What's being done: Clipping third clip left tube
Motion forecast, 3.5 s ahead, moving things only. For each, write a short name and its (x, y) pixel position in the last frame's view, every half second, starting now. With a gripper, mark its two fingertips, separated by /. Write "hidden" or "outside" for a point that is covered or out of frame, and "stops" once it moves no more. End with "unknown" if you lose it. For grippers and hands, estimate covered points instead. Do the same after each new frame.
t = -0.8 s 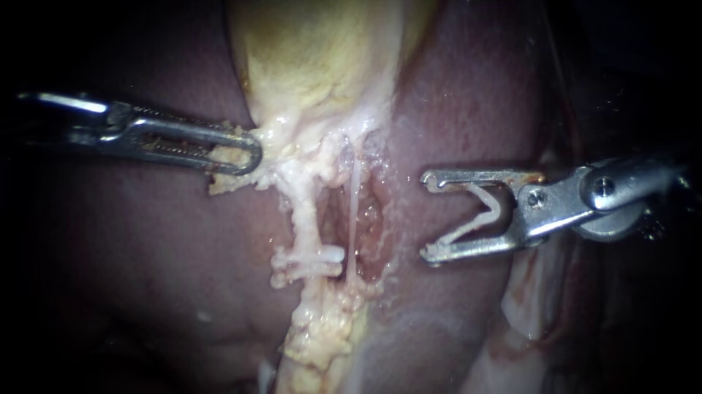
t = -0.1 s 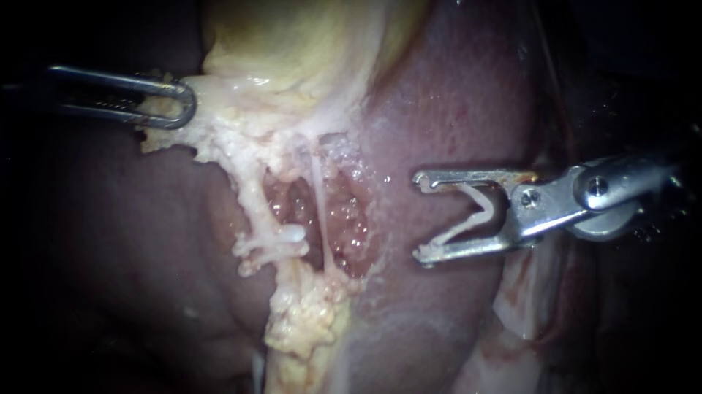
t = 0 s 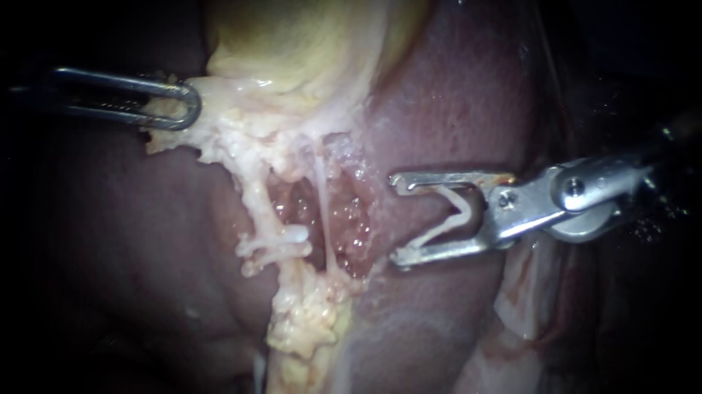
white surgical clip: (437, 216) (361, 227) (347, 223) (320, 219) (276, 217) (253, 216) (263, 205) (256, 198)
left gripper: (201, 102)/(197, 112) (205, 103)/(202, 113) (209, 106)/(205, 116) stops
right gripper: (391, 182)/(392, 259) (321, 196)/(317, 265) (308, 194)/(309, 259) (283, 191)/(281, 253) (237, 189)/(235, 250) (208, 188)/(210, 248) (219, 180)/(214, 233) (212, 187)/(209, 202)

